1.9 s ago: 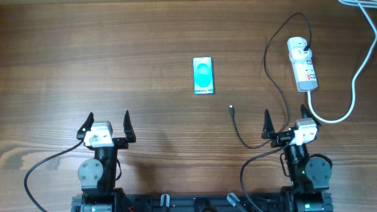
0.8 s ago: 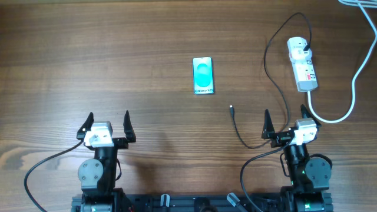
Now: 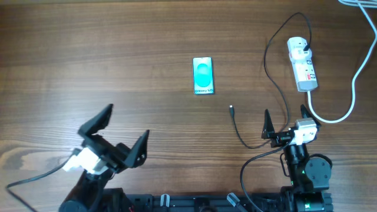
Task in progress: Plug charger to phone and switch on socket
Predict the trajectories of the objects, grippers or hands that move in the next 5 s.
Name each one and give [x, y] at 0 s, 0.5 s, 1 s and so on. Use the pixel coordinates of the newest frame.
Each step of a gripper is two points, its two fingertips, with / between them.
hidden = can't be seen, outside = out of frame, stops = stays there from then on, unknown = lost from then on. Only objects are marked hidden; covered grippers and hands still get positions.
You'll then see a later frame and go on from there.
robot's left gripper: [111, 103]/[145, 126] [135, 55]/[156, 70] [158, 50]/[192, 49] [175, 56]/[208, 55] [173, 72]/[205, 67] [181, 80]/[212, 76] [191, 78]/[221, 75] [193, 78]/[220, 75] [191, 76]/[216, 72] [191, 79]/[216, 78] [193, 80]/[213, 80]

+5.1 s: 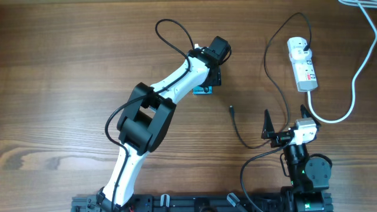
blue-screen smartphone: [202, 76] [202, 76] [202, 76] [205, 80] [206, 75] [197, 63] [191, 56] hidden hidden hidden hidden
robot's left gripper: [193, 80]/[213, 80] [193, 80]/[212, 80] [194, 81]/[212, 80] [194, 83]/[211, 83] [204, 85]/[218, 78] [193, 69]/[200, 54] [189, 62]/[192, 44] [189, 61]/[193, 43] [194, 66]/[199, 48] [208, 75]/[215, 59] [210, 76]/[218, 60]
robot's right gripper: [267, 111]/[300, 106] [267, 111]/[300, 106] [267, 111]/[300, 106] [267, 111]/[300, 106] [267, 111]/[300, 106] [267, 111]/[300, 106] [255, 118]/[279, 103] [251, 75]/[278, 66] [196, 67]/[227, 69] [201, 70]/[222, 76] [209, 67]/[222, 71]

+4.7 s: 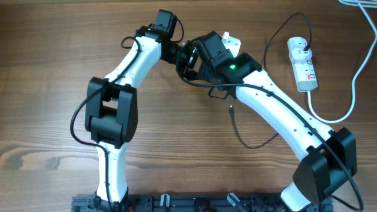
blue-screen smartphone: hidden hidden hidden hidden hidden [212, 60] [206, 59] [200, 57] [198, 55] [197, 53] [193, 51]
robot's left gripper: [209, 76]/[217, 60] [211, 76]/[218, 60] [211, 76]/[218, 60] [211, 76]/[219, 59] [208, 75]/[216, 57] [203, 69]/[207, 50] [204, 65]/[207, 53] [202, 62]/[204, 52] [204, 57]/[204, 56] [202, 55]/[202, 54] [194, 53]/[195, 52]
robot's right gripper: [207, 67]/[222, 72] [213, 67]/[222, 71] [215, 67]/[218, 69] [215, 67]/[217, 68] [222, 65]/[222, 65] [210, 59]/[210, 60] [204, 59]/[204, 60] [204, 57]/[204, 58] [205, 56]/[205, 57] [199, 43]/[203, 60] [219, 52]/[246, 68]

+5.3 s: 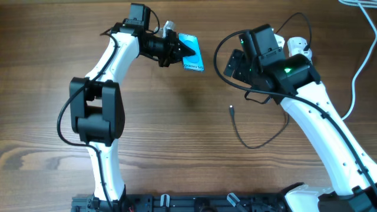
blue-screen smartphone: [191, 52] [171, 49] [168, 44] [165, 39] [162, 35] [162, 35] [162, 35] [162, 35] [162, 35] [163, 32] [181, 31]
black charger cable plug: [232, 110] [232, 110] hidden hidden hidden hidden hidden hidden hidden hidden [213, 88]
robot's left gripper: [194, 54]/[194, 54] [174, 52]/[175, 52] [165, 38]/[165, 38] [166, 39]/[166, 38] [166, 38]/[166, 38] [166, 38]/[166, 38] [166, 38]/[166, 38] [166, 38]/[166, 38] [166, 38]/[166, 38] [167, 31]/[167, 31] [181, 30]/[181, 30]
robot's right gripper: [234, 65]/[264, 77] [226, 80]/[257, 84] [219, 99]/[240, 96] [222, 102]/[239, 99] [231, 117]/[242, 116] [231, 117]/[239, 116] [232, 116]/[236, 116] [231, 117]/[236, 117] [233, 118]/[235, 117] [225, 114]/[225, 114] [212, 96]/[213, 96]

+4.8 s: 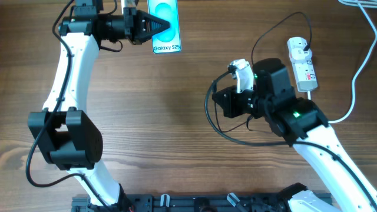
blue-screen smartphone: [164, 24] [205, 40] [208, 42] [211, 43] stops
black charger cable plug: [214, 87] [210, 88] [209, 86] [208, 84] [208, 83] stops
robot's left gripper: [169, 26]/[169, 26] [207, 43]/[207, 43] [213, 46]/[214, 46] [214, 48]/[214, 48] stops
robot's right gripper: [214, 96]/[215, 96] [210, 98]/[210, 98] [207, 97]/[207, 97] [207, 92]/[207, 92] stops

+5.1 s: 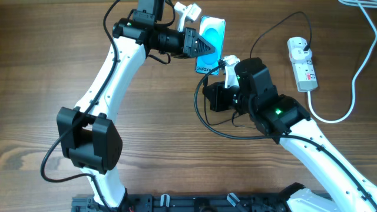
blue-screen smartphone: [210, 45] [210, 45] [210, 45] [209, 46] [208, 47] [207, 47] [206, 47] [202, 52] [197, 59] [199, 65] [206, 74]
black charger cable plug: [206, 81] [206, 81] [206, 81] [205, 81] [204, 81] [203, 80] [202, 80] [199, 83] [196, 88] [199, 91] [206, 98]
robot's left gripper: [213, 50]/[213, 50] [213, 50]/[213, 50] [213, 50]/[213, 50] [213, 51]/[213, 51] [211, 52]/[211, 52] [210, 52]/[210, 52] [209, 52]/[210, 52] [202, 50]/[203, 50] [197, 62]/[198, 62] [202, 69]/[202, 69] [209, 77]/[210, 77]
robot's right gripper: [205, 90]/[205, 90] [206, 90]/[206, 90] [206, 89]/[206, 89] [204, 88]/[204, 88] [203, 88]/[204, 88] [202, 87]/[202, 87] [202, 86]/[202, 86] [200, 80]/[213, 78] [239, 75]/[261, 85] [241, 78]/[265, 89] [243, 79]/[269, 90]

